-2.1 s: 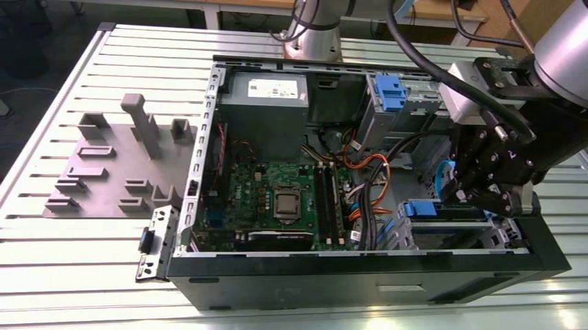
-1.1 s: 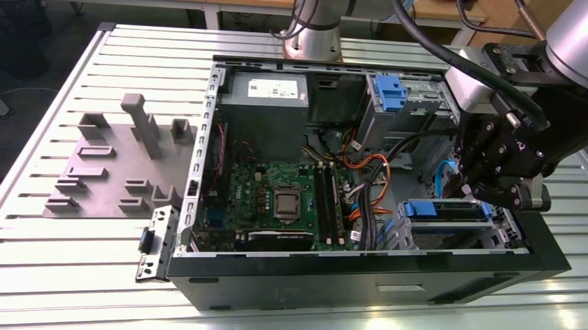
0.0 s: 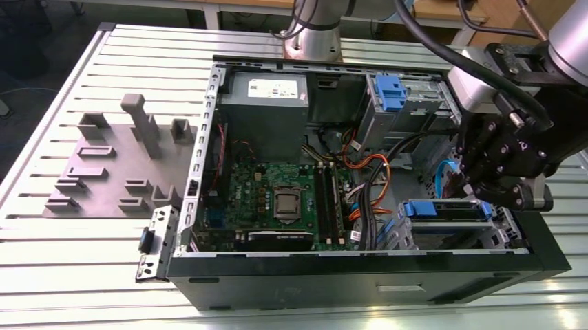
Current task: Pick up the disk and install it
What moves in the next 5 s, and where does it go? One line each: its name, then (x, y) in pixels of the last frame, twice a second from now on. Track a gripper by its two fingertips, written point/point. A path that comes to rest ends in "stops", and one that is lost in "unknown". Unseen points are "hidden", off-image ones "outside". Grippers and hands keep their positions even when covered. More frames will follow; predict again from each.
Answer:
power cable with black connector: (453, 188) (457, 185) (461, 183) (465, 181) stops
black robot gripper: (447, 191)/(448, 197) (456, 189)/(458, 195) (465, 185)/(467, 192) (472, 181)/(475, 188) (472, 177)/(474, 184) (471, 176)/(474, 182) (471, 175)/(474, 182) (471, 174)/(473, 182) (470, 174)/(473, 181) (471, 173)/(473, 181) (472, 168)/(475, 181)

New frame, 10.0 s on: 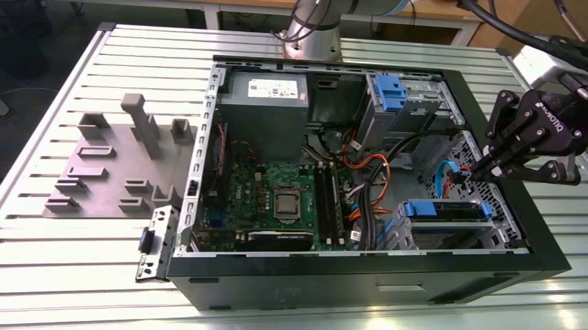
black robot gripper: (469, 171)/(471, 179) (471, 172)/(472, 180) (471, 172)/(473, 180) (469, 171)/(471, 180) (469, 171)/(471, 180) (468, 171)/(470, 179) (467, 171)/(469, 178) (465, 173)/(467, 180) (464, 175)/(466, 182) (462, 177)/(464, 184) (462, 181)/(464, 188)

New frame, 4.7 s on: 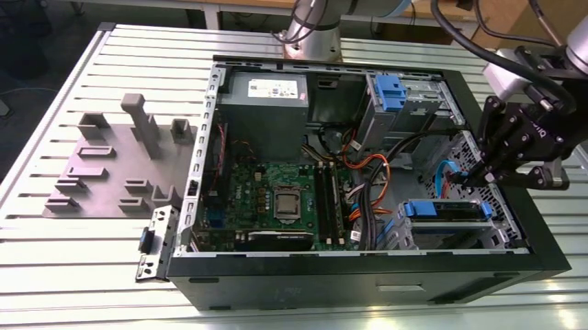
black robot gripper: (462, 178)/(464, 185) (462, 182)/(464, 190) (462, 185)/(464, 193) (462, 188)/(464, 195) (461, 190)/(462, 197) (460, 192)/(461, 200) stops

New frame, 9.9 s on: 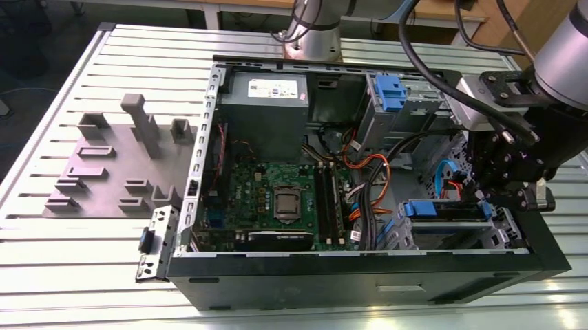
black robot gripper: (460, 192)/(463, 202) (458, 192)/(461, 201) (456, 191)/(458, 201) (453, 191)/(456, 200) (454, 188)/(457, 197) (456, 184)/(459, 193) (458, 180)/(462, 189) (460, 176)/(464, 185) (460, 173)/(464, 182) (457, 171)/(461, 180) (454, 170)/(458, 178)

